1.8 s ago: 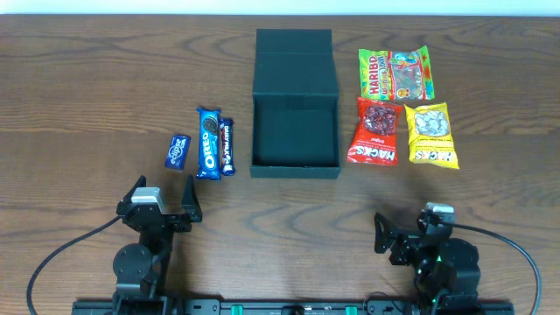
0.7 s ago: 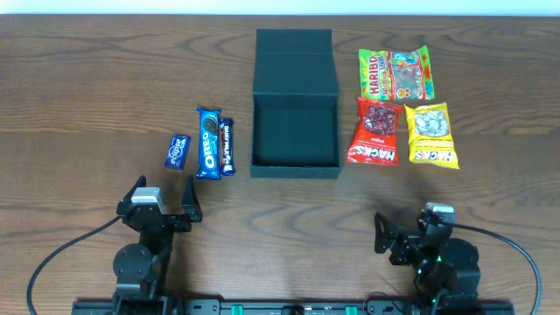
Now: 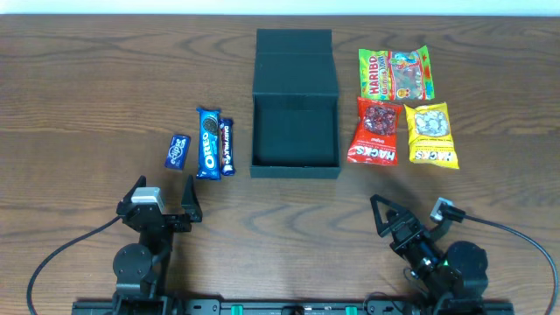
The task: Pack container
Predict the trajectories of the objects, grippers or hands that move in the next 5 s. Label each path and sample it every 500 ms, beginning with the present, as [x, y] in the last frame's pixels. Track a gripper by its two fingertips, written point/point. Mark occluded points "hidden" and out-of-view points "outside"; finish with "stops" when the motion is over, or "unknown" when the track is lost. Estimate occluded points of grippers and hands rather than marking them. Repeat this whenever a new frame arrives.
green Haribo bag: [396, 74] [396, 74] [396, 74] [396, 74] [396, 75] [399, 75] [405, 75] [402, 42] [274, 85] [265, 118] [285, 139]
right gripper: [374, 198]/[409, 213] [376, 170]/[411, 186] [421, 45]/[457, 63] [403, 37]/[450, 37] [388, 61]/[434, 61] [383, 76]/[419, 76] [390, 76]/[409, 75] [391, 51]/[408, 48] [291, 94]/[287, 81] [279, 127]/[275, 111] [282, 140]/[277, 119]

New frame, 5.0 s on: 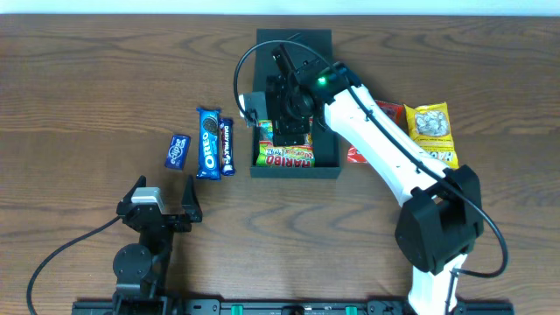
blue Oreo pack: [208, 144] [208, 144] [208, 144] [208, 144] [208, 144] [208, 144] [209, 144] [209, 144] [209, 144] [208, 138] [221, 118]
left gripper: [143, 177]/[191, 177] [143, 177]/[191, 177] [150, 168]/[198, 170] [158, 158]/[205, 163] [161, 138]/[208, 145] [165, 121]/[211, 129] [179, 131]/[215, 137] [193, 142]/[219, 145] [195, 142]/[218, 146] [196, 137]/[217, 141] [210, 119]/[231, 124]
right gripper: [282, 140]/[277, 119] [248, 136]/[283, 114] [257, 133]/[293, 113] [267, 130]/[304, 112] [270, 130]/[307, 112] [271, 130]/[308, 113] [271, 129]/[308, 112] [271, 129]/[308, 111] [279, 123]/[318, 107] [296, 113]/[337, 100] [346, 92]/[392, 87]

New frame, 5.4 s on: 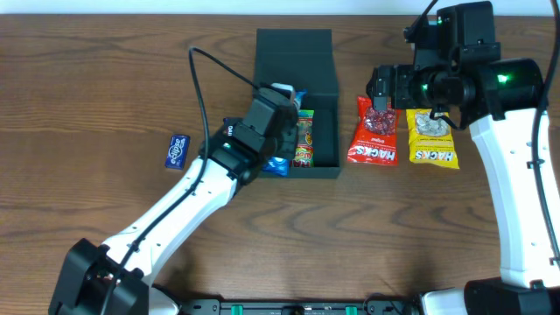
blue Oreo pack: [285, 133] [309, 127] [319, 127] [323, 130] [322, 135] stops
red Hacks bag: [375, 131] [375, 131] [375, 131] [375, 131] [375, 131] [375, 131] [375, 131] [375, 129] [376, 118] [345, 101] [303, 89]
left gripper: [275, 131]/[294, 140] [298, 130]/[316, 139] [307, 130]/[326, 139] [308, 128]/[334, 141] [261, 119]/[302, 133] [190, 115]/[238, 123] [172, 123]/[220, 131] [172, 123]/[220, 131] [171, 122]/[219, 129] [157, 120]/[206, 124] [140, 120]/[190, 121]
right gripper: [374, 96]/[422, 94] [383, 104]/[432, 103] [385, 107]/[434, 107] [385, 110]/[434, 109] [385, 107]/[434, 106] [377, 103]/[425, 102] [358, 109]/[404, 106] [358, 115]/[395, 113] [365, 107]/[386, 106] [341, 99]/[356, 91] [309, 98]/[315, 82]

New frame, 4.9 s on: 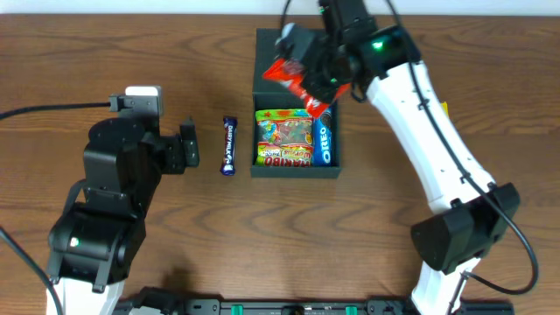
red Hacks bag: [306, 85] [295, 99] [284, 114] [290, 125] stops
yellow Hacks bag: [431, 135] [431, 135] [431, 135] [431, 135] [431, 135] [431, 135] [431, 135] [431, 133] [429, 136] [423, 119] [362, 100]
left gripper: [140, 118]/[190, 120] [140, 124]/[190, 125] [140, 129]/[190, 131] stops
right gripper: [312, 94]/[318, 79] [302, 109]/[305, 93] [293, 124]/[291, 107] [286, 131]/[292, 105] [326, 102]/[351, 83] [408, 76]/[454, 75] [407, 95]/[454, 96] [411, 109]/[443, 114] [417, 111]/[439, 115] [417, 94]/[437, 98] [359, 98]/[375, 91]

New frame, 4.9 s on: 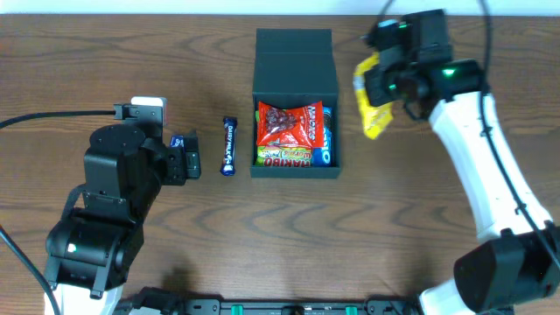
yellow Hacks bag: [375, 94] [298, 130] [294, 139] [293, 141] stops
left gripper: [143, 131]/[193, 133] [140, 131]/[190, 133] [138, 132]/[188, 134] [137, 132]/[187, 134] [137, 132]/[187, 134] [137, 132]/[187, 134] [137, 132]/[187, 134] [137, 132]/[187, 134] [143, 134]/[192, 137] [152, 137]/[201, 141] [162, 139]/[209, 146]
right gripper: [372, 90]/[388, 85] [293, 137]/[303, 125] [284, 144]/[294, 131] [282, 142]/[292, 129] [282, 144]/[292, 132] [280, 149]/[290, 141] [294, 137]/[304, 140] [305, 139]/[316, 145] [313, 134]/[324, 140] [322, 119]/[332, 127] [330, 104]/[340, 113]

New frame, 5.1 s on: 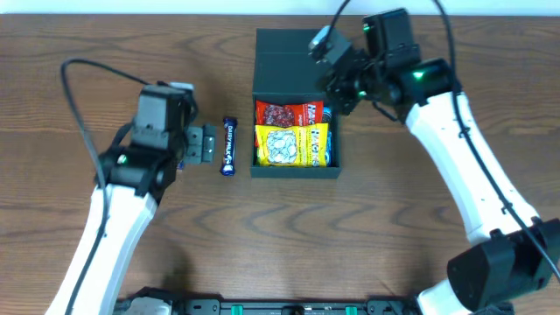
Dairy Milk chocolate bar: [229, 146] [229, 146] [229, 146] [229, 146] [229, 146] [228, 146] [224, 136] [243, 110] [294, 113] [323, 128] [329, 136]
left gripper: [164, 140]/[211, 147] [182, 131]/[225, 139] [198, 134]/[230, 140] [212, 136]/[234, 141] [216, 137]/[236, 141] [222, 138]/[236, 141] [220, 128]/[233, 130] [238, 100]/[251, 103] [288, 101]/[301, 106] [311, 106]/[335, 116] [308, 101]/[346, 116]
right gripper: [332, 101]/[342, 110] [356, 76]/[367, 92] [357, 68]/[369, 89] [358, 60]/[371, 87] [353, 58]/[370, 85] [338, 63]/[364, 85] [348, 59]/[370, 84] [393, 48]/[410, 75] [418, 47]/[432, 75] stops

